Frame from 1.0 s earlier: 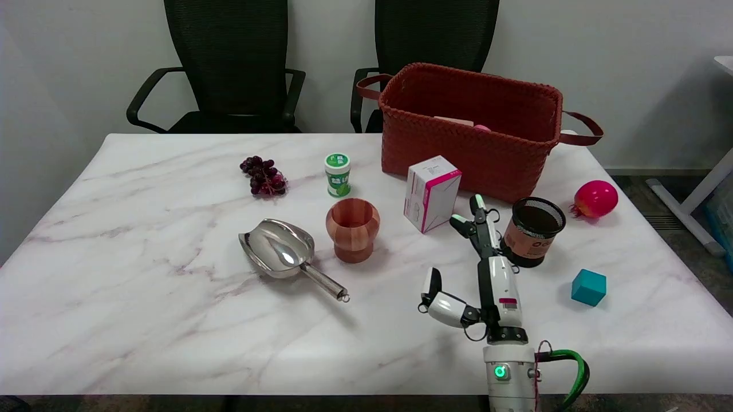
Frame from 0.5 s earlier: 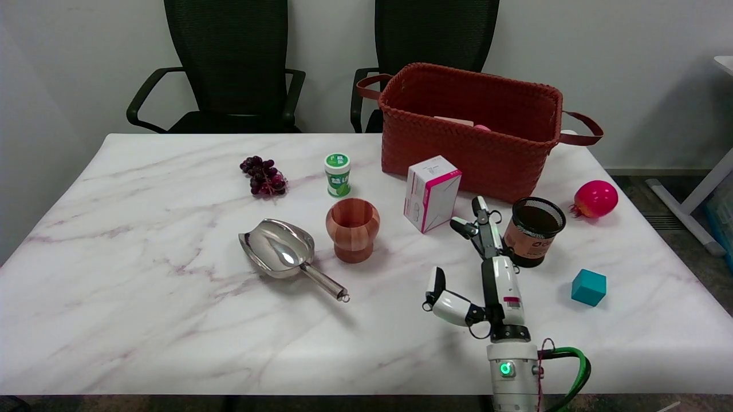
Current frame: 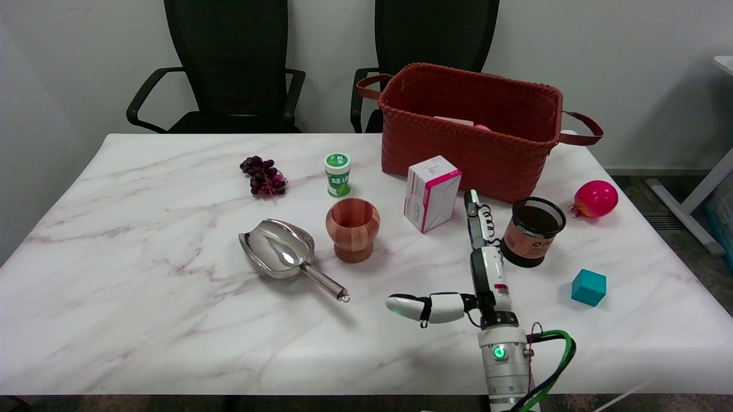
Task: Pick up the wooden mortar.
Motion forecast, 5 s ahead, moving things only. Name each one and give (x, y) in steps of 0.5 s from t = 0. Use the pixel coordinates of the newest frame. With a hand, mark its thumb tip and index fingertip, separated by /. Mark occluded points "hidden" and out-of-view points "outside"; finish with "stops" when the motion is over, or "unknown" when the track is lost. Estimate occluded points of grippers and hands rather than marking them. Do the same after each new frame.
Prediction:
red woven basket: (471, 132) (471, 132) (471, 132) (471, 132) (471, 132) (471, 132) (494, 136) (534, 144) (547, 152) (553, 161) (559, 170)
dark jar with orange label: (531, 232) (531, 232) (531, 232) (531, 232) (531, 232) (531, 232) (545, 224) (567, 210) (571, 162) (570, 106) (569, 49)
pink-red pomegranate: (596, 199) (596, 199) (596, 199) (596, 199) (596, 199) (594, 200) hidden hidden hidden hidden (653, 11)
white and black robot hand: (387, 302)/(471, 191) (379, 279)/(450, 180) (371, 270)/(435, 177) (363, 260)/(421, 175) (353, 254)/(407, 173) (343, 252)/(396, 171) (336, 250)/(387, 171) (331, 247)/(379, 173) (326, 244)/(373, 174) (322, 242)/(368, 176) (318, 240)/(362, 178)
human hand on the left: outside outside outside outside outside (577, 116)/(546, 105) (604, 126)/(578, 118) (649, 143)/(632, 140) (641, 118)/(617, 117) (620, 83)/(584, 84) (599, 48)/(552, 50)
human hand on the right: outside outside outside outside outside (596, 223)/(572, 212) (599, 222)/(580, 206) (606, 221)/(593, 196) (614, 165)/(599, 144) (623, 95)/(602, 81) (632, 25)/(606, 18)

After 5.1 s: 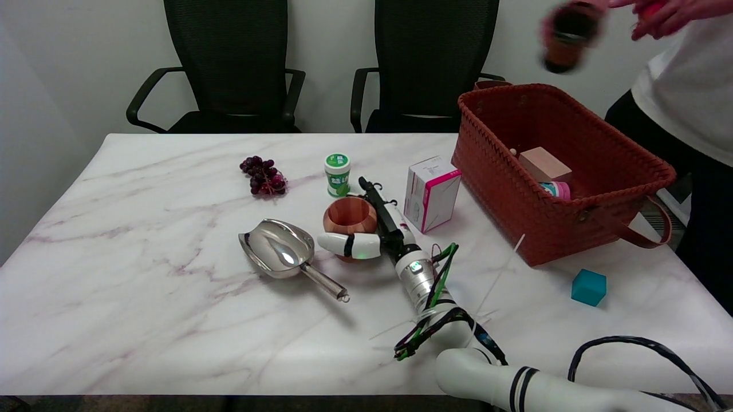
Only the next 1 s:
dark jar with orange label: (569, 38) (489, 88) (409, 139)
white and black robot hand: (317, 239)/(361, 179) (319, 230)/(358, 180) (320, 221)/(355, 181)
human hand on the left: (594, 41)/(545, 44) (517, 81)/(483, 82) (440, 120)/(421, 120)

